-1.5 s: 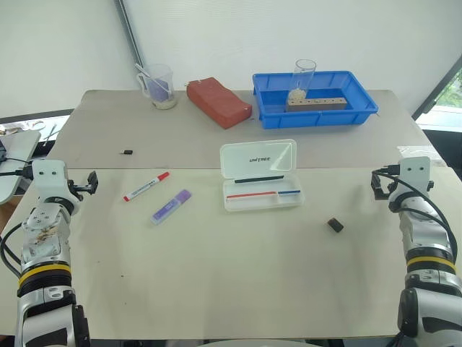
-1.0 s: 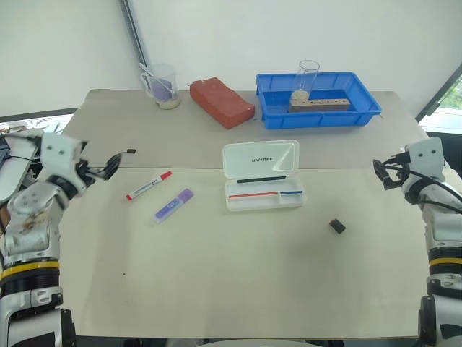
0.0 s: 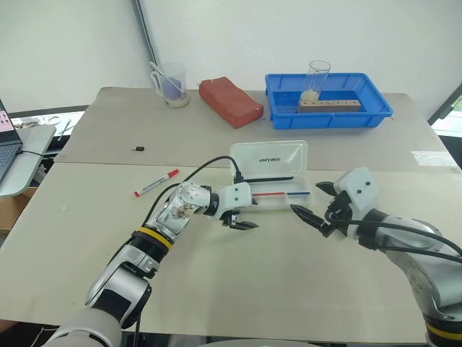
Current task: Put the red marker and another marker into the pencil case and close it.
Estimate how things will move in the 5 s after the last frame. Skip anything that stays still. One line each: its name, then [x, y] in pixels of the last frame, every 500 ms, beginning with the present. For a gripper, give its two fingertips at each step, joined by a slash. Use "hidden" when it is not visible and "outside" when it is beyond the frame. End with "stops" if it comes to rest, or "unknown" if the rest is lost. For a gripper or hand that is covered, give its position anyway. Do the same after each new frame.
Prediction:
translucent white pencil case: [271, 176] [267, 187] [264, 199] [263, 203] stops
red-capped white marker: [157, 183] [157, 183] [157, 183] [157, 183] [157, 183] [157, 183] [157, 183] [157, 183] [153, 181] [227, 155] [262, 213]
left gripper: [259, 226]/[258, 203] [252, 232]/[250, 217] [244, 237]/[243, 231] [243, 241]/[243, 223] [238, 240]/[237, 205] [207, 218]/[198, 190] [176, 195]/[158, 176] [160, 184]/[137, 174] [151, 189]/[147, 186] [213, 166]/[209, 159] [249, 218]/[246, 215]
right gripper: [290, 205]/[315, 184] [286, 222]/[306, 197] [282, 239]/[297, 211] [279, 235]/[293, 206] [274, 225]/[289, 195] [260, 214]/[274, 181] [247, 203]/[259, 167] [228, 183]/[243, 145] [230, 184]/[243, 145] [276, 222]/[287, 189] [278, 227]/[292, 197]

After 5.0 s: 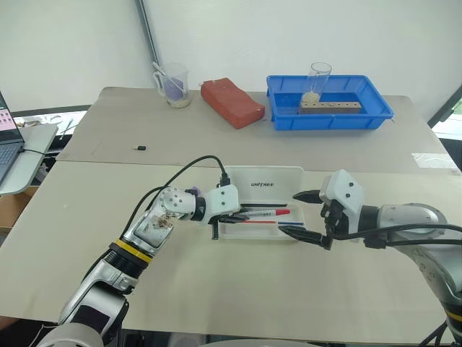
purple marker: [180, 202] [180, 202] [180, 202] [184, 203] [215, 212] [246, 224] [249, 225] [249, 228] stops
small black eraser: hidden hidden [344, 229] [344, 229] hidden hidden hidden hidden [346, 230] [345, 229] [323, 225]
left gripper: [249, 218]/[246, 215] [220, 216]/[209, 205] [191, 214]/[173, 194] [186, 210]/[179, 202] [214, 219]/[210, 208] [243, 231]/[241, 216] [246, 231]/[244, 217] [254, 238]/[256, 212] [267, 247]/[271, 202] [264, 249]/[270, 205] [256, 252]/[261, 208]
right gripper: [278, 227]/[292, 197] [257, 221]/[269, 187] [236, 214]/[246, 176] [239, 214]/[248, 178] [263, 225]/[274, 192] [287, 236]/[300, 205] [284, 231]/[298, 200] [302, 233]/[317, 205] [334, 236]/[350, 213] [339, 236]/[350, 223] [320, 229]/[324, 223]

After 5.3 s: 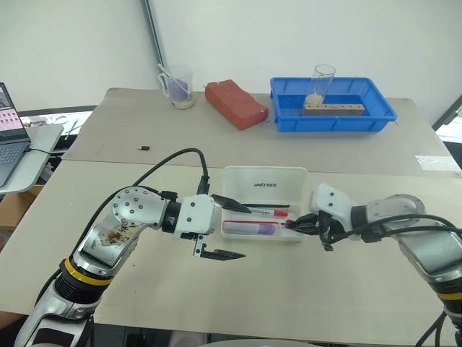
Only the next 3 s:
translucent white pencil case: [263, 204] [263, 204] [263, 204] [264, 212] [264, 221] stops
left gripper: [246, 256]/[252, 213] [235, 201]/[236, 177] [223, 146]/[220, 142] [233, 186]/[230, 182] [246, 226]/[244, 222] [241, 218]/[239, 202] [197, 203]/[184, 176]
right gripper: [289, 228]/[294, 221] [281, 207]/[292, 191] [273, 187]/[291, 161] [276, 187]/[295, 161] [284, 185]/[302, 160] [290, 202]/[307, 178] [314, 211]/[330, 188]

